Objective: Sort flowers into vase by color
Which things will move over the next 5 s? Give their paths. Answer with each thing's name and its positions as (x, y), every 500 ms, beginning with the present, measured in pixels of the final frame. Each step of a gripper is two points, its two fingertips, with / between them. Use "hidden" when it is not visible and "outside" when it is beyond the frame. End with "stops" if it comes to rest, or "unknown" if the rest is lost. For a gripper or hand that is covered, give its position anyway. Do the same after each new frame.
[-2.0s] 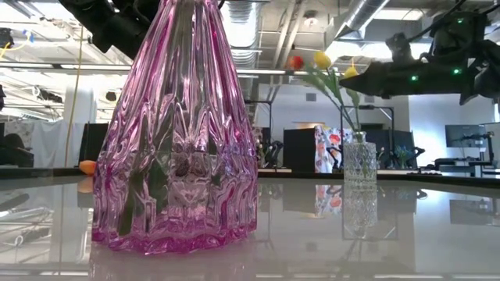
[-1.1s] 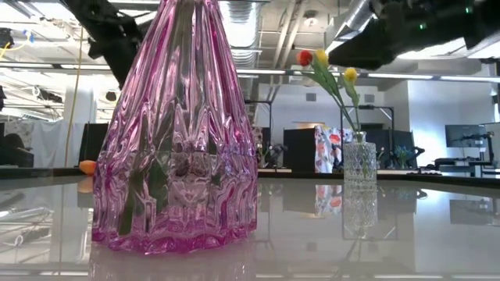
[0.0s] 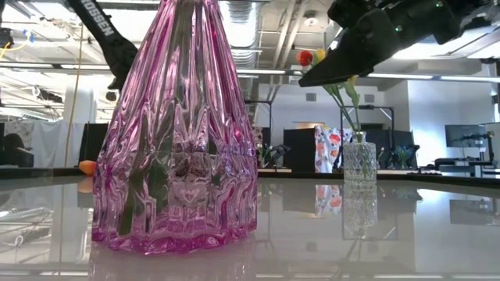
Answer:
orange tulip: (148, 168) (162, 148) (186, 121) (190, 117) (193, 112) (207, 99) (291, 65) (358, 39) (352, 55) (346, 72) (346, 81)
robot's left gripper: (138, 180)/(138, 180) (183, 143)/(183, 143) (219, 120)/(219, 120) (226, 116)/(226, 116) (226, 115)/(226, 115) (230, 120)/(232, 113) (215, 142)/(216, 137) (220, 139)/(221, 134) (220, 140)/(221, 135) (219, 139)/(219, 134) (216, 140)/(216, 135)
robot's right gripper: (304, 79)/(300, 85) (311, 83)/(302, 83) (277, 109)/(274, 92) (257, 130)/(255, 109) (254, 123)/(253, 116) (265, 123)/(265, 123) (335, 51)/(335, 51) (355, 68)/(356, 68) (348, 82)/(348, 82) (347, 93)/(347, 93) (346, 93)/(348, 94)

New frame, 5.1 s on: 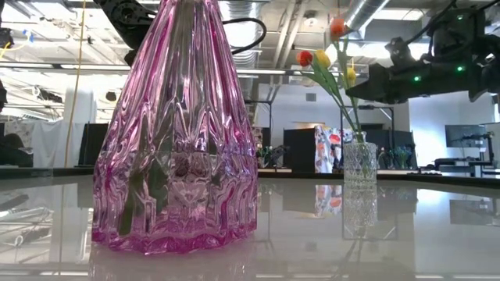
orange tulip: (347, 84) (348, 97) stops
robot's left gripper: (216, 140)/(216, 136) (217, 140)/(216, 135) (219, 144)/(219, 140) (211, 78)/(209, 74) (162, 48)/(156, 43) (133, 67)/(128, 62) (116, 70)/(111, 65) stops
robot's right gripper: (346, 93)/(348, 94) (349, 101)/(356, 102) (362, 83)/(363, 91) (392, 10)/(378, 39) (350, 45)/(348, 50) (317, 89)/(317, 89) (342, 95)/(342, 95) (354, 110)/(354, 110) (372, 118)/(372, 118) (379, 113)/(379, 114) (379, 115)/(378, 117)

